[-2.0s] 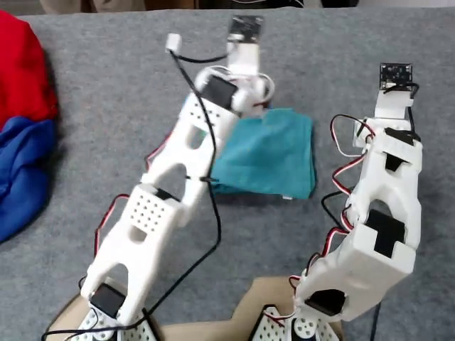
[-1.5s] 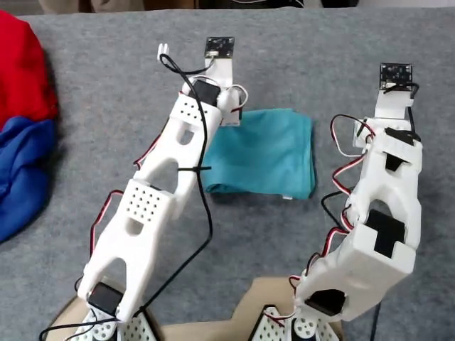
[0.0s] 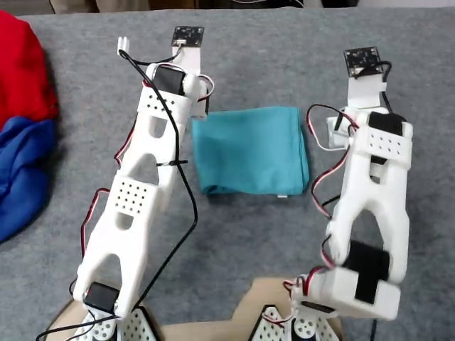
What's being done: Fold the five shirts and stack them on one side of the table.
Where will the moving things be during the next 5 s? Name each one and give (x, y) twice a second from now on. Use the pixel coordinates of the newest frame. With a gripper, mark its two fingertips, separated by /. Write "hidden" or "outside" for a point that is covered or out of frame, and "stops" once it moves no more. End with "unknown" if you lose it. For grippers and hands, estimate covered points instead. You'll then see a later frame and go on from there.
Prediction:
teal folded shirt: (250, 151) (250, 151) (250, 151) (250, 151) (250, 151) (249, 150) (248, 149) (267, 147) (323, 164) (389, 207) (443, 243)
left gripper: (188, 121)/(194, 122) (171, 132)/(183, 135) (143, 181)/(152, 184) (137, 200)/(144, 202) (136, 207)/(143, 210) stops
right gripper: (346, 159)/(352, 159) (341, 183)/(347, 182) (326, 194)/(334, 198) (307, 186)/(317, 196) (289, 174)/(301, 191) (285, 162)/(294, 182) (283, 155)/(288, 171) (306, 150)/(309, 157) (340, 141)/(343, 147) outside outside

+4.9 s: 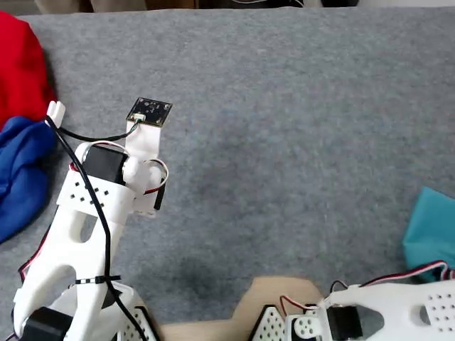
teal folded shirt: (442, 242) (446, 250) stops
blue shirt with white print: (16, 175) (16, 175) (16, 175) (16, 175) (16, 175) (16, 175) (15, 175) (14, 175) (15, 171) (29, 176) (39, 185)
left gripper: (136, 207)/(143, 210) (136, 207)/(143, 210) (123, 201)/(130, 202) (89, 197)/(97, 197) (55, 199)/(63, 198) outside outside outside outside (80, 151)/(88, 151) (79, 168)/(92, 167)
right gripper: outside outside outside outside outside outside (366, 97)/(379, 102) (348, 105)/(370, 113) (344, 110)/(366, 120) (352, 114)/(374, 124) (350, 138)/(371, 146)

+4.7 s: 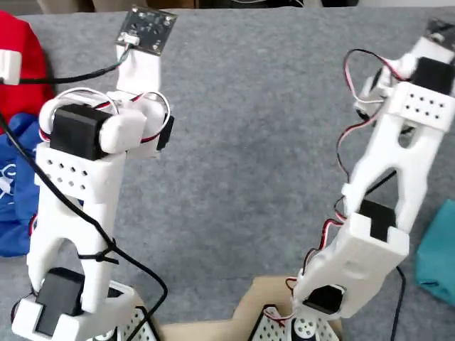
blue shirt with white print: (34, 185) (43, 185) (43, 185) (43, 185) (43, 185) (44, 184) (48, 179) (53, 175) (87, 174) (175, 178) (197, 182)
left gripper: (136, 156)/(146, 158) (41, 176)/(55, 173) (40, 207)/(65, 199) (39, 218)/(72, 206) (45, 209)/(69, 199) (53, 197)/(85, 181) (85, 185)/(107, 176) (116, 174)/(128, 171) (182, 163)/(187, 165) (284, 170)/(289, 173) (262, 126)/(292, 131)
right gripper: (363, 118)/(385, 128) (342, 151)/(363, 158) (320, 148)/(338, 155) (309, 146)/(326, 153) (309, 146)/(326, 153) (314, 146)/(330, 153) (335, 147)/(351, 154) (357, 147)/(372, 155) (402, 164)/(414, 175) (436, 192)/(447, 204) (400, 189)/(415, 201)

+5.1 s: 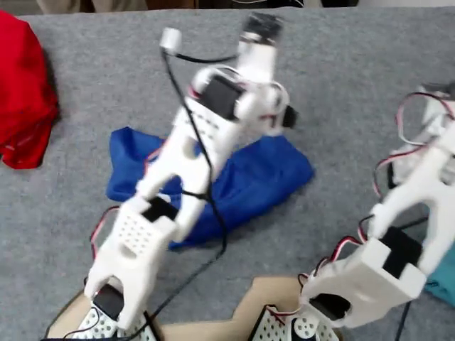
blue shirt with white print: (202, 183) (202, 183) (202, 183) (203, 184) (201, 178) (196, 148) (200, 120) (203, 159) (207, 174) (203, 181) (196, 182)
left gripper: (257, 117)/(293, 123) (131, 133)/(167, 135) (132, 147)/(166, 151) (139, 153)/(145, 154) (122, 126)/(128, 126) (107, 101)/(113, 100) (85, 115)/(91, 113) (98, 172)/(104, 171) (109, 194)/(116, 194) (130, 212)/(138, 215) (149, 133)/(182, 141)
right gripper: (393, 189)/(408, 200) (304, 150)/(323, 155) (262, 140)/(283, 141) (272, 139)/(278, 140) (270, 128)/(276, 128) (292, 81)/(298, 81) (330, 71)/(335, 73) (327, 136)/(332, 138) (327, 162)/(333, 164) (325, 165)/(331, 166) (317, 168)/(323, 170)

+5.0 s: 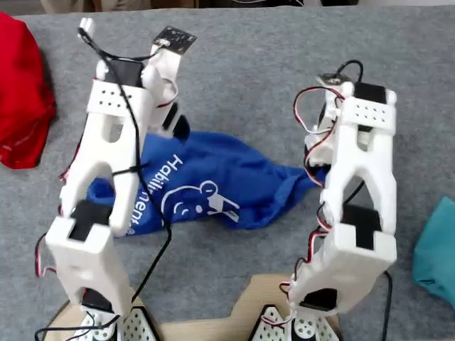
blue shirt with white print: (196, 182) (193, 182) (193, 184) (189, 173) (185, 145) (156, 142) (142, 158) (139, 162) (142, 161) (155, 167) (180, 193)
left gripper: (149, 133)/(182, 141) (181, 127)/(209, 133) (190, 148)/(203, 151) (178, 117)/(183, 118) (149, 92)/(154, 90) (97, 93)/(102, 91) (89, 109)/(95, 107) (92, 117)/(97, 116) (92, 121)/(98, 120) (104, 144)/(109, 144) (124, 182)/(131, 184)
right gripper: (317, 168)/(323, 170) (304, 163)/(310, 165) (304, 163)/(309, 165) (304, 158)/(310, 159) (296, 124)/(302, 124) (262, 87)/(269, 87) (218, 102)/(236, 97) (181, 146)/(200, 139) (195, 145)/(203, 143) (216, 149)/(221, 148) (240, 180)/(246, 178)

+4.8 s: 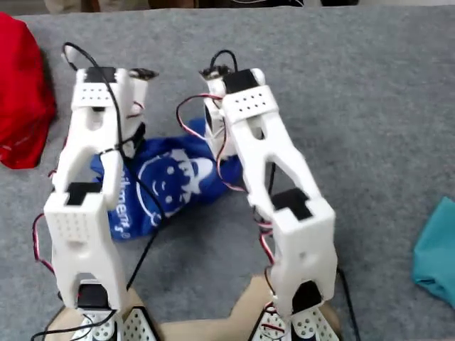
blue shirt with white print: (165, 179) (202, 213) (211, 222) (213, 224) (213, 224) (213, 224) (213, 224) (213, 224) (214, 224) (219, 213) (224, 199)
left gripper: (120, 160)/(127, 161) (130, 215)/(137, 217) (130, 222)/(143, 227) (127, 211)/(148, 219) (117, 187)/(148, 194) (112, 189)/(142, 191) (123, 195)/(151, 198) (124, 196)/(151, 199) (124, 197)/(151, 200) (124, 197)/(151, 199) (130, 183)/(158, 184)
right gripper: (225, 163)/(230, 161) (263, 205)/(269, 204) (278, 216)/(285, 215) (286, 215)/(298, 216) (287, 196)/(310, 197) (270, 164)/(292, 161) (250, 148)/(271, 147) (244, 157)/(260, 155) (249, 154)/(256, 153) (281, 126)/(287, 126) (309, 98)/(314, 99)

